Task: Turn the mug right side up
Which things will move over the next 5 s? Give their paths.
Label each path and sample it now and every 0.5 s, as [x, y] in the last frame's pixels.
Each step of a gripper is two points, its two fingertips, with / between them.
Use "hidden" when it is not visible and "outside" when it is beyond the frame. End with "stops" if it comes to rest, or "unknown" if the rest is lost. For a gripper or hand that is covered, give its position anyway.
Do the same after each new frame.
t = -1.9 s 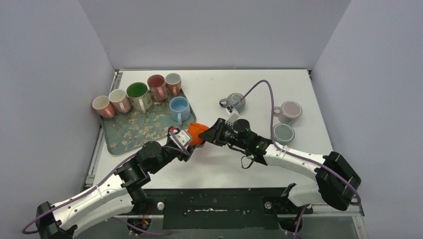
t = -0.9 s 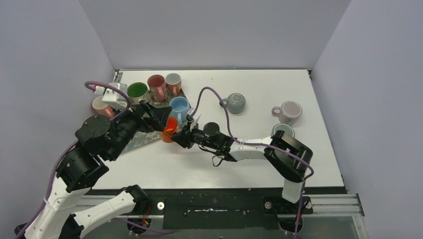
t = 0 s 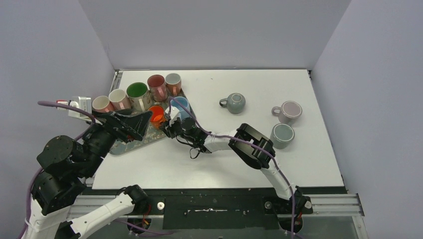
robot's left gripper: [136, 108]/[155, 110] [134, 109]/[153, 110] [135, 111]/[156, 112] [147, 115]/[169, 119] [173, 122]/[191, 131] [168, 120]/[185, 124] [164, 122]/[181, 128] stops
robot's right gripper: [159, 125]/[160, 124] [161, 116]/[163, 114] [160, 118]/[165, 113] [176, 115]/[188, 108] [209, 116]/[227, 112] [249, 120]/[268, 123] [263, 107]/[282, 113] [273, 109]/[281, 106] [270, 106]/[275, 101] [274, 113]/[277, 107] [276, 113]/[278, 110]

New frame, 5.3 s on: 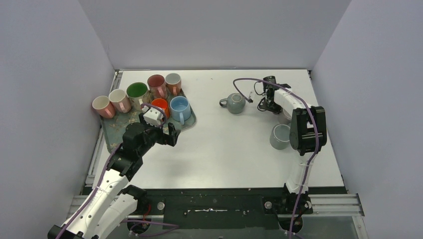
lilac mug: [289, 112] hidden hidden [241, 123] [226, 131] [216, 128] [210, 126] [205, 127] [203, 127] [200, 128] [194, 127]
robot's left gripper: [163, 123]/[180, 130] [161, 123]/[179, 129] [160, 122]/[178, 128] [168, 120]/[184, 127] [178, 122]/[187, 121] [196, 134]/[196, 126] [197, 138]/[195, 129] [198, 140]/[196, 134] [196, 140]/[196, 138] [196, 140]/[195, 138] [191, 135]/[190, 133]
robot's right gripper: [277, 112]/[278, 110] [273, 103]/[274, 101] [266, 100]/[268, 97] [239, 111]/[240, 108] [224, 129]/[226, 126] [213, 127]/[215, 124] [204, 131]/[205, 128] [198, 136]/[198, 134] [197, 138]/[198, 136] [201, 142]/[203, 136] [212, 144]/[217, 134]

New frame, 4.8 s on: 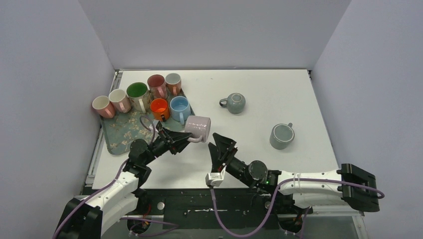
lilac mug: [198, 128] [184, 121] [168, 111] [158, 114] [151, 121] [146, 127] stops
robot's left gripper: [194, 136]/[193, 135] [186, 130]/[185, 129] [173, 121]/[174, 121] [152, 120]/[154, 119] [144, 131]/[147, 130] [142, 129]/[144, 128] [147, 131]/[151, 128] [148, 132]/[153, 129] [151, 123]/[160, 119] [164, 122]/[180, 123] [167, 127]/[182, 134]
robot's right gripper: [209, 143]/[212, 135] [213, 148]/[224, 130] [214, 150]/[227, 131] [218, 150]/[232, 131] [222, 150]/[237, 131] [222, 151]/[237, 131] [224, 149]/[240, 130] [225, 149]/[241, 130] [221, 148]/[237, 130] [234, 120]/[256, 114] [251, 124]/[271, 128]

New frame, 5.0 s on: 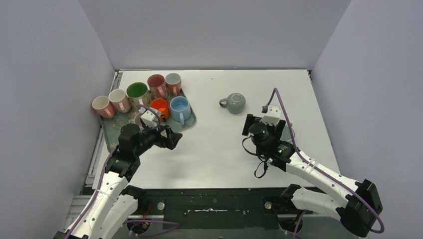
straight-sided grey-green mug: [282, 135] [282, 135] [281, 136] [271, 135] [257, 133] [256, 133] [256, 133] [255, 135] [246, 143] stops
robot's right gripper: [250, 124]/[270, 128] [273, 124]/[291, 133] [281, 127]/[297, 139] [266, 128]/[283, 134] [251, 129]/[269, 132] [250, 115]/[269, 119] [252, 114]/[268, 115] [244, 122]/[257, 122] [227, 133]/[239, 130] [235, 128]/[243, 125] [231, 134]/[237, 130]

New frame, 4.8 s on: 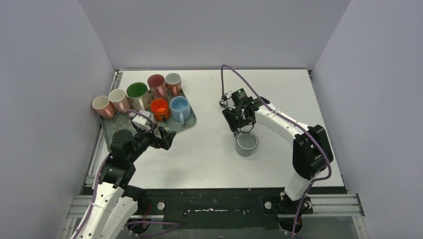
straight-sided grey-green mug: [247, 143] [247, 143] [247, 144] [248, 145] [239, 141] [230, 139] [225, 139] [222, 138] [223, 131] [223, 127] [222, 127]
robot's left gripper: [159, 125]/[176, 132] [159, 125]/[176, 131] [159, 125]/[176, 131] [156, 125]/[174, 130] [156, 126]/[174, 129] [160, 125]/[176, 129] [164, 125]/[179, 129] [172, 122]/[183, 123] [178, 127]/[186, 126] [187, 134]/[189, 129] [196, 143]/[196, 134]
robot's right gripper: [231, 130]/[238, 127] [231, 137]/[236, 133] [235, 137]/[239, 134] [237, 136]/[239, 135] [231, 132]/[233, 131] [229, 131]/[230, 130] [226, 132]/[228, 130] [224, 134]/[226, 133] [225, 127]/[227, 125] [222, 130]/[223, 128] [218, 132]/[220, 131]

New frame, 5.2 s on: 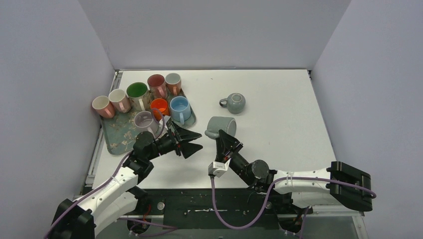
straight-sided grey-green mug: [221, 127] [220, 132] [221, 136] [222, 137] [223, 139] [225, 140] [223, 144] [217, 148] [215, 143] [210, 143] [210, 145]
robot's left gripper: [203, 146]/[202, 136] [209, 143]/[208, 133] [212, 143]/[212, 137] [211, 141]/[210, 134] [214, 141]/[213, 135] [212, 142]/[212, 140] [212, 144]/[212, 143] [210, 146]/[211, 145] [209, 140]/[210, 140] [206, 143]/[208, 144] [206, 147]/[209, 148]
robot's right gripper: [217, 133]/[218, 131] [216, 135]/[217, 133] [216, 136]/[218, 134] [217, 136]/[218, 135] [216, 142]/[217, 141] [211, 150]/[212, 148] [209, 154]/[209, 152] [208, 166]/[208, 160] [218, 150]/[228, 141] [230, 132]/[240, 129] [240, 125]/[250, 124]

